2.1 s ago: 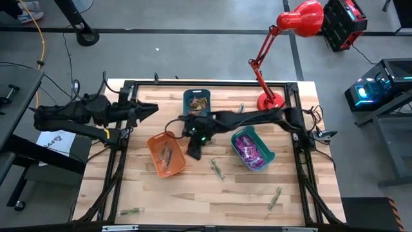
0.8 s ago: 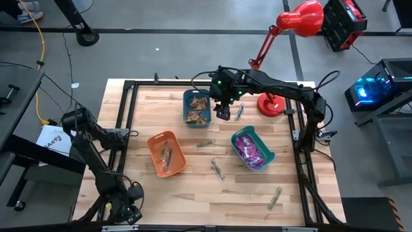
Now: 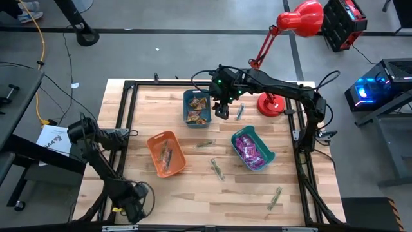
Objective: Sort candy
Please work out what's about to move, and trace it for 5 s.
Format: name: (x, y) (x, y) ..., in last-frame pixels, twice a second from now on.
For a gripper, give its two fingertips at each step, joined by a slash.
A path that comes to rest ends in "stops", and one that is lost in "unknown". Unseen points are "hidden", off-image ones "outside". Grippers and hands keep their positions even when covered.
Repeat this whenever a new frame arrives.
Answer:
green wrapped candy stick: (205, 144) (205, 144) (205, 144) (205, 144) hidden hidden (167, 148) (167, 153) (168, 158) stops
robot's left gripper: (130, 203)/(132, 206) (153, 179)/(153, 179) (171, 145)/(173, 147) (169, 145)/(174, 150) (166, 119)/(171, 122) (171, 115)/(175, 118) (152, 84)/(152, 90) (145, 78)/(146, 84) stops
robot's right gripper: (212, 109)/(214, 101) (215, 110)/(216, 102) (216, 110)/(218, 102) (217, 123)/(218, 115) (207, 148)/(205, 140) (207, 149)/(207, 145) (187, 144)/(187, 144) (164, 151)/(164, 148) (199, 149)/(198, 141) (217, 162)/(220, 154) (211, 167)/(215, 160)

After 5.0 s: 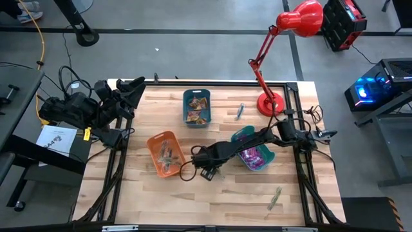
green wrapped candy stick: (218, 169) hidden (171, 153) stops
robot's left gripper: (144, 77)/(145, 83) (138, 74)/(139, 79) (135, 72)/(136, 77) (135, 72)/(136, 76) (139, 75)/(140, 80) (139, 75)/(139, 80) (138, 75)/(139, 79) (138, 75)/(139, 79) (134, 71)/(135, 75) stops
robot's right gripper: (211, 167)/(215, 160) (199, 149)/(199, 149) (172, 145)/(172, 143) (173, 144)/(174, 136) (221, 152)/(221, 144) (266, 188)/(273, 185) (271, 198)/(279, 197) (272, 198)/(276, 197) (259, 177)/(259, 177) (197, 132)/(197, 132) (170, 145)/(170, 144)

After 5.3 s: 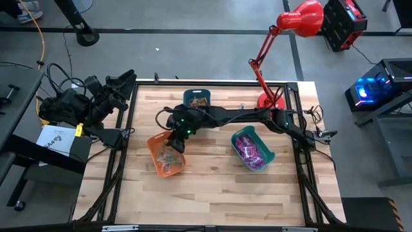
orange plastic basket: (166, 153) (166, 153) (166, 153) (166, 153) (166, 153) (166, 153) (166, 153) (166, 153) (166, 153) (166, 153) (164, 141)
green wrapped candy stick: (171, 162) (171, 162) (171, 162) (171, 162) (171, 162) (171, 162) (171, 162) (171, 162) (171, 162) (171, 162) (167, 150)
green wrapped candy stick: (168, 159) (168, 159) (168, 159) (168, 159) (168, 159) (168, 159) (168, 159) (168, 159) (168, 159) (168, 159) (165, 146)
green wrapped candy stick: (171, 157) (171, 157) (171, 157) (171, 157) (171, 157) (171, 157) (171, 157) (171, 157) (171, 157) (171, 157) (169, 145)
green wrapped candy stick: (167, 152) (165, 151) (165, 151) (165, 151) (165, 151) (165, 151) (165, 151) (165, 151) (165, 151) (165, 151) (164, 140)
blue wrapped candy stick: (240, 111) (240, 111) (240, 111) (239, 113) (231, 117) (196, 131) (172, 144) (164, 155) (164, 157) (164, 157) (162, 145)
robot's left gripper: (134, 71)/(136, 75) (134, 71)/(136, 75) (133, 71)/(134, 75) (133, 71)/(134, 75) (133, 71)/(134, 75) (133, 71)/(134, 75) (136, 73)/(137, 77) (141, 79)/(142, 84) (164, 129)/(164, 129) (162, 150)/(162, 150) (159, 130)/(159, 130)
robot's right gripper: (166, 144)/(167, 139) (206, 114)/(209, 107) (235, 101)/(242, 99) (240, 111)/(246, 111) (230, 113)/(231, 112) (185, 113)/(186, 113) (171, 143)/(172, 142) (176, 142)/(177, 135) (216, 114)/(216, 113) (242, 80)/(242, 80) (267, 74)/(267, 74)

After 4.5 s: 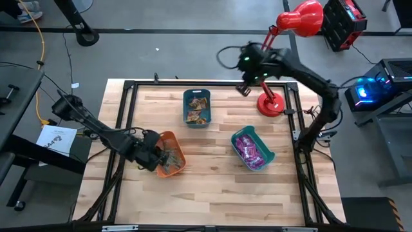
orange plastic basket: (166, 153) (164, 141) (163, 128) stops
teal basket of purple candies: (252, 148) (252, 148) (252, 148) (252, 148) (250, 149) (248, 150) (246, 151) (234, 135) (233, 130) (231, 125) (230, 120)
green wrapped candy stick: (171, 162) (167, 150) (164, 137) stops
green wrapped candy stick: (168, 159) (165, 146) (163, 134) stops
green wrapped candy stick: (171, 157) (169, 145) (166, 133) stops
green wrapped candy stick: (165, 151) (164, 140) (164, 128) stops
blue wrapped candy stick: (164, 157) (162, 145) (160, 132) stops
robot's left gripper: (162, 150)/(162, 150) (159, 130)/(159, 130) (164, 109)/(164, 109) (168, 99)/(168, 99) (167, 94)/(167, 94) (168, 96)/(168, 96) (167, 94)/(167, 94) (166, 93)/(166, 93) (166, 93)/(166, 93) (166, 92)/(166, 92) (169, 98)/(169, 98)
robot's right gripper: (242, 80)/(242, 80) (267, 74)/(267, 74) (272, 84)/(272, 84) (258, 136)/(258, 136) (281, 153)/(281, 153) (252, 155)/(252, 155) (236, 137)/(236, 137) (225, 119)/(225, 119) (220, 105)/(220, 105) (218, 148)/(218, 148) (227, 147)/(227, 147)

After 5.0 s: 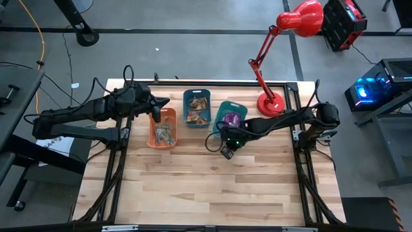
orange plastic basket: (162, 128) (162, 128) (162, 128) (166, 116) (167, 112) stops
green wrapped candy stick: (164, 137) (164, 137) (164, 137) (168, 124) (169, 121) stops
green wrapped candy stick: (163, 134) (163, 134) (163, 134) (166, 121) (167, 117) stops
green wrapped candy stick: (166, 133) (166, 133) (166, 133) (170, 120) (171, 117) stops
green wrapped candy stick: (164, 128) (164, 128) (164, 128) (167, 115) stops
blue wrapped candy stick: (160, 132) (160, 132) (160, 132) (164, 119) (165, 116) stops
robot's left gripper: (169, 98)/(169, 98) (168, 140)/(168, 140) (161, 158)/(161, 158) (166, 136)/(166, 136) (173, 136)/(173, 136) (166, 126)/(166, 126) (167, 127)/(167, 127) (167, 127)/(167, 127) (163, 127)/(163, 127) (161, 130)/(161, 130) (161, 131)/(161, 131)
robot's right gripper: (227, 147)/(227, 147) (227, 134)/(227, 134) (228, 122)/(228, 122) (239, 122)/(239, 122) (243, 133)/(243, 133) (247, 130)/(247, 130) (245, 137)/(245, 137) (243, 131)/(243, 131) (246, 133)/(246, 133) (248, 135)/(248, 135) (256, 130)/(256, 130)

